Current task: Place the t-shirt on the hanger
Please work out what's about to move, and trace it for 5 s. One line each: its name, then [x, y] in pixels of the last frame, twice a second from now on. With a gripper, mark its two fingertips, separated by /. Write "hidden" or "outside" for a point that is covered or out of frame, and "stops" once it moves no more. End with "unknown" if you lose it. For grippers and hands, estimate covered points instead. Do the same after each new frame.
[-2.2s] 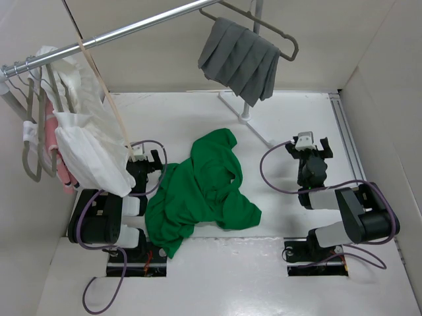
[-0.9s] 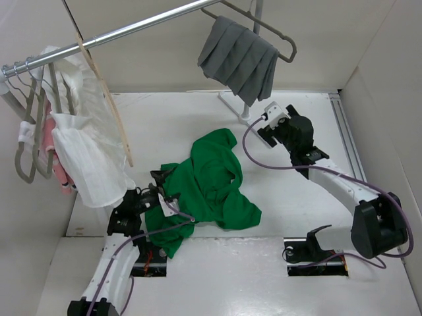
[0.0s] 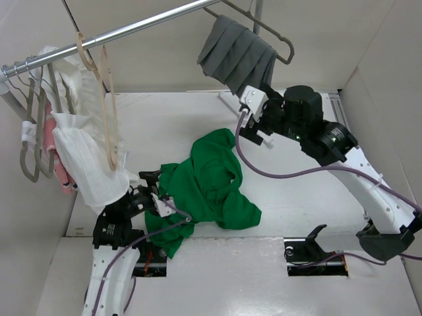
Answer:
beige hanger: [105, 101] [106, 102] [105, 102] [106, 102] [105, 100] [104, 102] [104, 106] [104, 101] [109, 98] [105, 96] [99, 89]
robot's left gripper: [162, 171]/[170, 195] [151, 169]/[166, 186] [154, 176]/[164, 190] [156, 179]/[165, 196] stops
robot's right gripper: [241, 127]/[254, 100] [231, 107]/[250, 80] [218, 140]/[231, 120] [201, 129]/[212, 105] [123, 137]/[130, 106] [111, 135]/[125, 115] [112, 139]/[127, 115] [110, 120]/[131, 90] [108, 131]/[131, 106] [117, 125]/[135, 104] [129, 115]/[130, 114]

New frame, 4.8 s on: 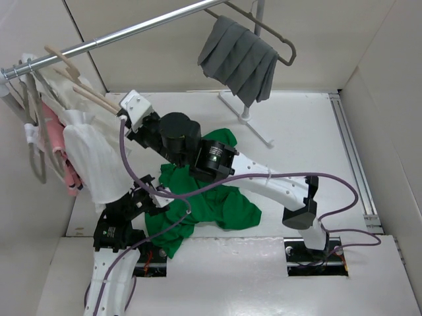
beige hanger: [96, 94] [104, 76] [134, 64] [182, 101] [206, 155] [211, 174] [213, 177] [211, 175] [210, 171] [213, 172] [253, 169]
robot's left gripper: [155, 179]/[165, 196] [155, 176]/[165, 193] [160, 176]/[170, 194] [172, 182]/[176, 199] [178, 152]/[186, 172] [191, 145]/[195, 167] [194, 156]/[194, 163] [195, 159]/[195, 162] [196, 160]/[196, 162] [194, 154]/[196, 169] [198, 172]/[198, 188]
robot's right gripper: [126, 117]/[126, 117] [139, 107]/[140, 106] [170, 97]/[172, 96] [220, 123]/[221, 122] [245, 167]/[245, 166] [242, 181]/[242, 181] [242, 185]/[243, 184] [238, 195]/[245, 172] [216, 184]/[218, 162] [213, 171]/[213, 170] [253, 167]/[253, 166]

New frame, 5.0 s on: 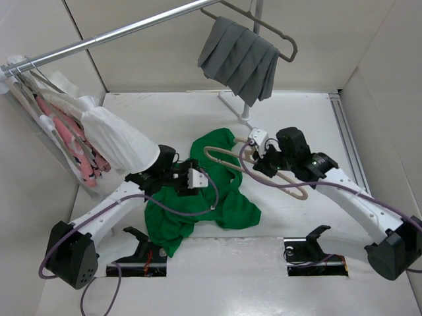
green t-shirt: [201, 191] [201, 191] [201, 191] [201, 191] [200, 191] [199, 190] [198, 190] [198, 190] [198, 188] [203, 182] [206, 174]
beige hanger: [254, 169] [266, 171] [266, 171] [272, 175] [267, 182] [258, 186] [260, 183] [266, 183] [259, 177] [264, 161] [256, 157]
robot's left gripper: [198, 172]/[198, 188] [209, 158]/[214, 167] [207, 160]/[211, 167] [207, 161]/[207, 162] [213, 149]/[214, 150] [215, 146]/[216, 147] [213, 145]/[214, 146] [215, 146]/[215, 147] [223, 145]/[224, 146] [225, 151]/[225, 152] [225, 143]/[227, 161]
robot's right gripper: [253, 167]/[253, 166] [265, 167]/[266, 166] [265, 167]/[266, 166] [266, 169]/[267, 168] [264, 181]/[264, 180] [257, 181]/[258, 180] [259, 181]/[260, 180] [264, 180]/[265, 179] [256, 174]/[257, 174] [262, 150]/[263, 149] [249, 151]/[250, 150]

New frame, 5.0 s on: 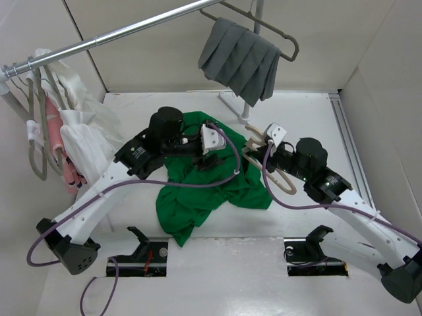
green t-shirt: [206, 174] [206, 178] [205, 181] [204, 183] [203, 183] [201, 182] [201, 181] [201, 180] [201, 180] [203, 182] [207, 188]
beige hanger: [256, 157] [253, 161] [242, 163] [233, 149] [230, 157] [222, 147] [222, 144] [222, 142] [221, 142] [218, 145] [221, 163]
robot's left gripper: [223, 141]/[225, 161] [217, 131]/[217, 161] [217, 138]/[217, 147] [203, 140]/[208, 148] [199, 149]/[204, 155] [193, 149]/[199, 154] [195, 149]/[201, 153] [195, 147]/[201, 151] [195, 145]/[201, 150] [191, 152]/[197, 158] [189, 151]/[194, 158]
robot's right gripper: [249, 152]/[250, 151] [242, 157]/[243, 156] [237, 160]/[237, 159] [251, 142]/[269, 124] [274, 160]/[292, 151] [267, 169]/[280, 165] [228, 177]/[241, 170] [225, 179]/[232, 175] [225, 182]/[232, 177] [269, 171]/[269, 171] [285, 165]/[285, 165]

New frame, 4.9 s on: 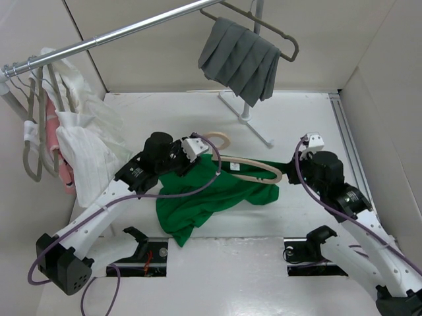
green t-shirt: [207, 189] [210, 186] [210, 191] [216, 194] [218, 191] [210, 177] [212, 180] [214, 182] [216, 181] [219, 178] [238, 180]
beige hanger: [222, 164] [217, 158] [222, 168] [227, 169] [223, 159] [201, 140] [210, 148] [213, 151] [216, 149] [221, 144] [249, 146]
robot's left gripper: [191, 154]/[196, 161] [187, 148]/[191, 155] [193, 154]/[196, 162] [199, 156]/[203, 164] [196, 152]/[200, 159] [177, 137]/[181, 143] [188, 138]/[192, 145] [189, 139]/[192, 146] [187, 137]/[191, 145] [195, 133]/[198, 141] [176, 121]/[186, 144]
robot's right gripper: [285, 165]/[285, 165] [286, 169]/[286, 169] [254, 169]/[254, 169] [248, 167]/[259, 146] [229, 163]/[232, 151] [258, 144]/[258, 144] [250, 146]/[256, 130] [225, 154]/[226, 141] [223, 146]/[224, 145] [235, 142]/[235, 141] [263, 143]/[264, 142]

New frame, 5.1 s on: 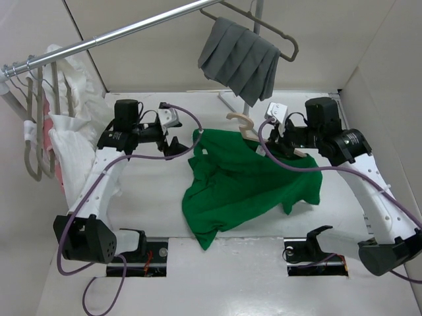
green t-shirt: [244, 180] [236, 190] [233, 191] [228, 189] [226, 188] [226, 187] [224, 187] [219, 187] [215, 183] stops
beige hanger: [256, 147] [234, 162] [228, 160] [222, 158] [219, 157] [219, 156] [218, 156] [217, 154] [214, 147] stops
robot's left gripper: [182, 125]/[190, 149] [203, 120]/[206, 139] [205, 136]/[205, 138] [203, 139]/[204, 141] [205, 138]/[206, 140] [205, 137]/[206, 139] [206, 137]/[207, 139] [205, 137]/[206, 138] [203, 125]/[204, 126] [205, 127]/[206, 129] [207, 132]/[208, 134]
robot's right gripper: [263, 145]/[264, 144] [239, 160]/[239, 159] [232, 161]/[232, 160] [250, 143]/[263, 129] [257, 157]/[272, 154] [246, 150]/[261, 148] [253, 148]/[253, 148] [231, 140]/[231, 140] [233, 156]/[244, 146] [240, 135]/[247, 115] [220, 152]/[220, 136]

